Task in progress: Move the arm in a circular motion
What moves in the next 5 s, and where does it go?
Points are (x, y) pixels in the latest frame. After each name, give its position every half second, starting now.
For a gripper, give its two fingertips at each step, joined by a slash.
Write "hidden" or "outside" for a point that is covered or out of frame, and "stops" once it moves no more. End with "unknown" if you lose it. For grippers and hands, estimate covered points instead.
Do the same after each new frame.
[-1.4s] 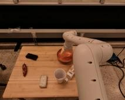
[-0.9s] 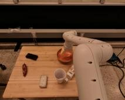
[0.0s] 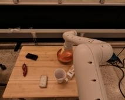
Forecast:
robot's right gripper: (61, 55)/(71, 53) (61, 55)/(71, 53) (61, 55)/(71, 53) (61, 49)/(72, 47) (52, 49)/(62, 45) (42, 55)/(52, 49) (33, 64)/(42, 54) (30, 74)/(37, 61) (38, 76)/(45, 63) (53, 71)/(62, 61) (63, 60)/(74, 54)

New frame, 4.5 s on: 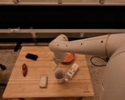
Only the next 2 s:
robot's right gripper: (53, 71)/(62, 61) (63, 60)/(74, 54) (65, 51)/(76, 48) (55, 49)/(65, 45) (45, 53)/(54, 47)

